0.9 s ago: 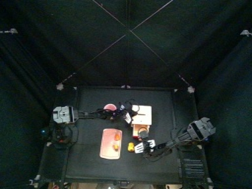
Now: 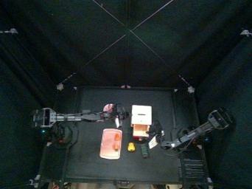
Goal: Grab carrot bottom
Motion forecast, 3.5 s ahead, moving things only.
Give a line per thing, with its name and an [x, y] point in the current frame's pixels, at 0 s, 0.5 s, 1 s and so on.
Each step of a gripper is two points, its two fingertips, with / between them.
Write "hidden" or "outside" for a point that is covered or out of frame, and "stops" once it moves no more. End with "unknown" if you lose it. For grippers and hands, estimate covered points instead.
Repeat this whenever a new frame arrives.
robot's left gripper: [131, 115]/[131, 117] [122, 131]/[122, 135] [119, 133]/[118, 142] stops
robot's right gripper: [141, 139]/[146, 133] [145, 131]/[150, 125] [147, 130]/[151, 124] stops

